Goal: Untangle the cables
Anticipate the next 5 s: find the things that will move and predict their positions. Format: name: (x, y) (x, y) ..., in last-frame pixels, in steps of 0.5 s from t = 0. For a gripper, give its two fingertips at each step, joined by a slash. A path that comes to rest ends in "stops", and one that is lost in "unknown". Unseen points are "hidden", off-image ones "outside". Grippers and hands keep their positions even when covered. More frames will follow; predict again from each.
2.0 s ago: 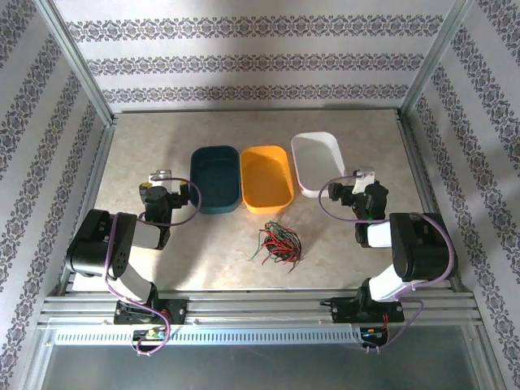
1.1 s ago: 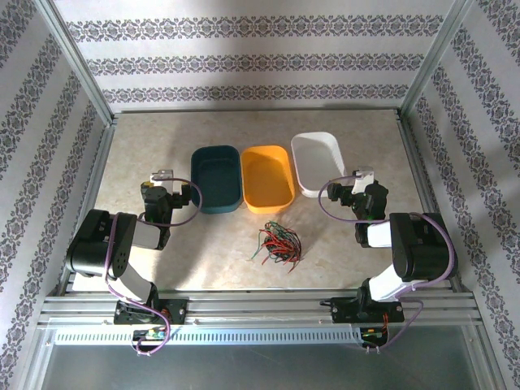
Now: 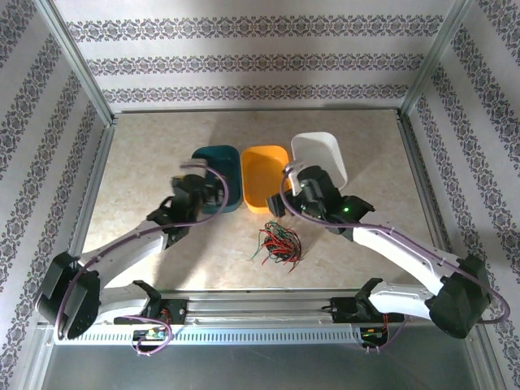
red and green cable bundle: (279, 245) (279, 245) (279, 245) (279, 245) (280, 245) (281, 239) (283, 236) (287, 231) (286, 229) stops
black cable: (284, 246) (284, 246) (284, 247) (285, 249) (287, 248) (291, 235) (295, 219) (309, 181) (333, 158) (361, 127) (367, 92)
black cable: (282, 242) (282, 242) (282, 242) (282, 242) (283, 242) (284, 236) (286, 233) (288, 227) (288, 224) (286, 223) (286, 220)
black cable: (280, 246) (280, 246) (280, 246) (280, 246) (281, 246) (283, 239) (284, 236) (288, 231) (287, 228) stops
black cable: (278, 243) (278, 243) (278, 243) (278, 243) (279, 243) (279, 237) (281, 234) (284, 230) (284, 228) stops
robot's left gripper: (187, 177)/(217, 178) (252, 216)/(275, 231) (255, 224)/(275, 240) (259, 228)/(272, 239) (260, 229)/(260, 229) (254, 223)/(255, 223) (263, 214)/(280, 229) (274, 222)/(286, 235) (277, 228)/(278, 230) (265, 234)/(269, 238) (265, 236)/(265, 236)
robot's right gripper: (272, 197)/(299, 185) (284, 242)/(301, 233) (291, 253)/(299, 249) (296, 256)/(306, 254) (301, 256)/(301, 256) (303, 217)/(303, 217) (304, 195)/(304, 195) (330, 156)/(331, 156) (373, 128)/(373, 128) (404, 83)/(404, 83) (404, 35)/(404, 35)

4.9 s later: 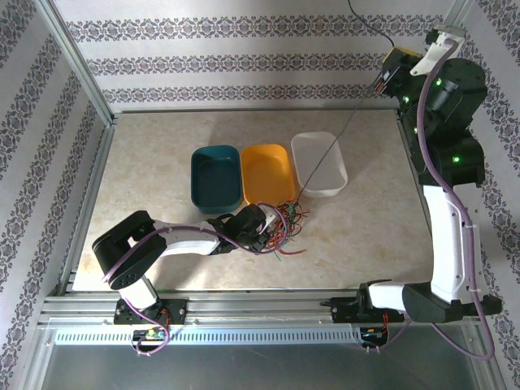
black cable: (357, 102) (417, 40) (355, 91) (335, 131) (328, 149) (321, 162) stops
robot's right gripper: (396, 50)/(396, 50) outside (385, 43)/(385, 43) (361, 90)/(362, 90) (343, 115)/(343, 115) (330, 149)/(331, 149) (333, 166)/(333, 166) (330, 162)/(339, 165) (320, 169)/(332, 172) (301, 216)/(308, 219) (291, 218)/(298, 221)

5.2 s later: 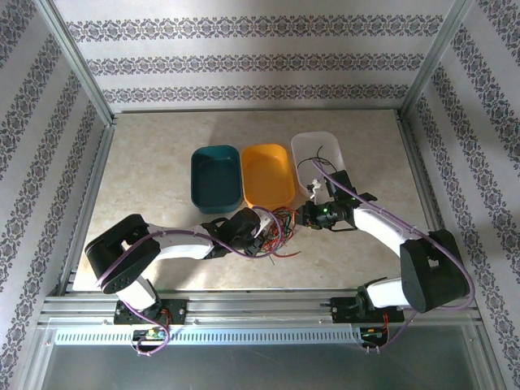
black cable: (280, 223) (295, 219) (323, 208) (354, 186) (370, 148) (386, 110) (339, 103) (332, 132) (325, 154) (322, 161) (318, 165)
robot's right gripper: (293, 221)/(296, 222) (319, 207)/(319, 207) (380, 187)/(380, 187) (432, 170)/(432, 170) (476, 143)/(476, 143) (414, 63)/(414, 63) (391, 68)/(391, 68) (365, 88)/(365, 88) (349, 139)/(349, 139) (335, 168)/(335, 168) (334, 177)/(334, 177)

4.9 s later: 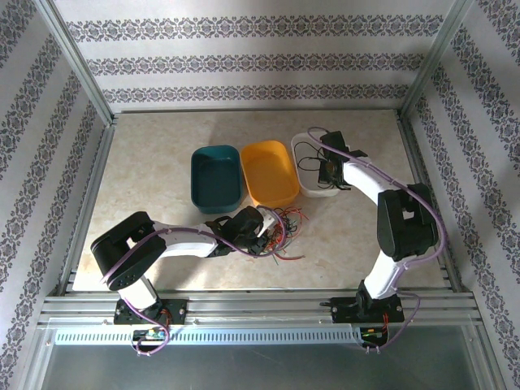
red and green cable bundle: (281, 232) (281, 232) (281, 232) (281, 232) (281, 232) (281, 232) (284, 232) (294, 227) (288, 233) stops
black cable: (284, 227) (284, 227) (284, 227) (284, 227) (284, 227) (284, 228) (299, 221) (330, 201) (363, 182) (377, 170) (410, 145)
black cable: (279, 230) (279, 230) (279, 230) (279, 230) (279, 230) (279, 230) (281, 229) (290, 226) (283, 230) stops
robot's right gripper: (334, 177)/(334, 177) (334, 160)/(346, 163) (299, 204)/(309, 205) (288, 229)/(298, 229) (293, 239)/(304, 238) (287, 246)/(294, 246) (314, 222)/(314, 222) (366, 182)/(366, 182) (403, 152)/(403, 152) (445, 131)/(445, 131) (437, 88)/(437, 88)

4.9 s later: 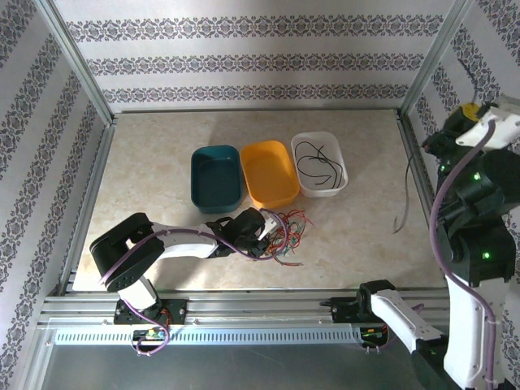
black cable: (422, 146) (360, 140) (335, 147) (326, 155) (320, 161) (318, 165) (317, 168) stops
robot's right gripper: (465, 105)/(465, 105) (392, 76)/(393, 76) (368, 108)/(368, 108) (354, 113)/(354, 113) (336, 130)/(336, 130) (326, 140)/(326, 140) (330, 151)/(330, 151) (322, 164)/(327, 164) (322, 146)/(335, 149) (304, 182)/(312, 182) (317, 172)/(320, 172)

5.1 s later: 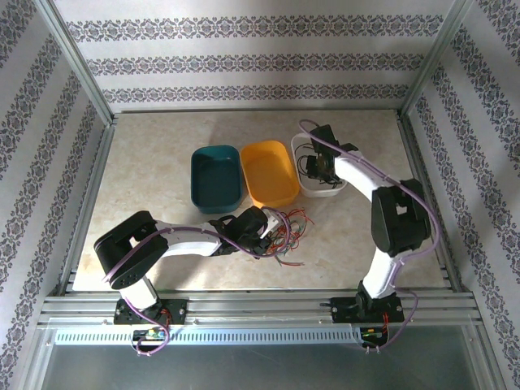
red and green cable bundle: (286, 234) (284, 235) (277, 241) (278, 239) (278, 243) (279, 243) (280, 242) stops
black cable: (280, 232) (278, 232) (272, 235) (271, 229) (270, 233) (270, 232) (274, 221) (278, 208) (283, 195) (304, 170) (319, 151)
robot's left gripper: (268, 241)/(268, 242) (265, 243)/(266, 243) (262, 243)/(263, 244) (258, 239)/(259, 240) (258, 246)/(259, 247) (260, 241)/(260, 242) (260, 239)/(261, 240) (257, 235)/(260, 238) (255, 238)/(258, 242) stops
robot's right gripper: (314, 172)/(321, 173) (299, 203)/(309, 203) (274, 221)/(282, 219) (291, 234)/(300, 233) (288, 207)/(299, 205) (272, 216)/(284, 215) (268, 218)/(278, 217) (279, 208)/(280, 208) (303, 171)/(304, 171) (333, 130)/(334, 130) (338, 131)/(338, 131)

